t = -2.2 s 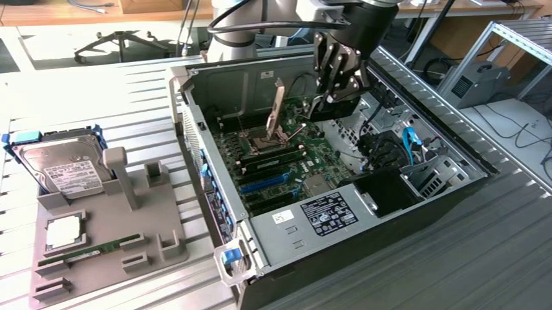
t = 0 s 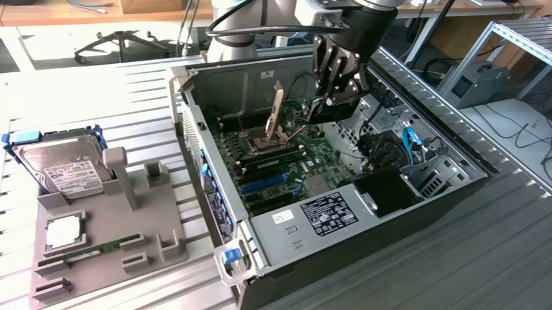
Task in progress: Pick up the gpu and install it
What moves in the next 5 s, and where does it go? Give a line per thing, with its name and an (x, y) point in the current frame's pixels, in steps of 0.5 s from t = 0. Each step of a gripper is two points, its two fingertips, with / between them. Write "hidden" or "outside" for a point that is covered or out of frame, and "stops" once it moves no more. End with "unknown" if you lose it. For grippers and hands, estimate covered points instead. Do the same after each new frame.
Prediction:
graphics card: (312, 112) (312, 113) (312, 114) (312, 115) (312, 116) (313, 118) (313, 122) (314, 127) (316, 133) (317, 139) (317, 140)
gripper: (319, 103)/(323, 110) (319, 104)/(323, 111) (319, 105)/(323, 112) (319, 106)/(323, 113) (319, 107)/(323, 115) (319, 109)/(323, 117) (319, 114)/(324, 121) (320, 118)/(324, 126) (320, 123)/(325, 130) (321, 130)/(326, 138) (321, 131)/(326, 139)

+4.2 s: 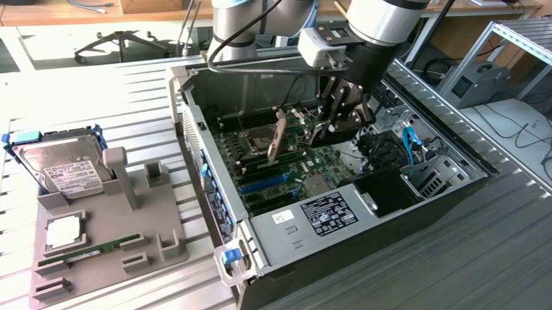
graphics card: (317, 136) (317, 139) (317, 140) (317, 142) (317, 144) (316, 145) (313, 145) (310, 144) stops
gripper: (321, 126)/(325, 133) (321, 131)/(326, 139) (321, 132)/(326, 140) (321, 133)/(326, 141) (322, 135)/(326, 143) (321, 137)/(325, 145) (319, 138)/(323, 146) (315, 137)/(319, 145) stops

